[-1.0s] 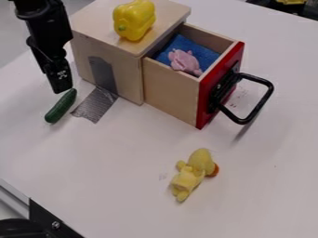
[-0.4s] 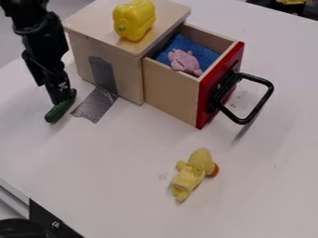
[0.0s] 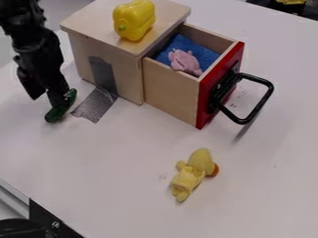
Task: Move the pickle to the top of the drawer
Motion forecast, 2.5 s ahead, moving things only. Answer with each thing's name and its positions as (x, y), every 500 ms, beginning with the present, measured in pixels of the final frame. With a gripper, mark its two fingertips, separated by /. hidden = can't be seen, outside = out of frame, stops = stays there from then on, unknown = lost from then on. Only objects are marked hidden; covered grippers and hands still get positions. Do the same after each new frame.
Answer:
green pickle: (61, 106) (53, 104) (46, 96) (47, 41) (87, 20) (102, 12)
black robot gripper: (60, 106)/(35, 98) (62, 110)/(43, 102) (57, 100)/(42, 93) (59, 44)/(42, 38) (98, 25)/(83, 18) (120, 15)/(95, 9)

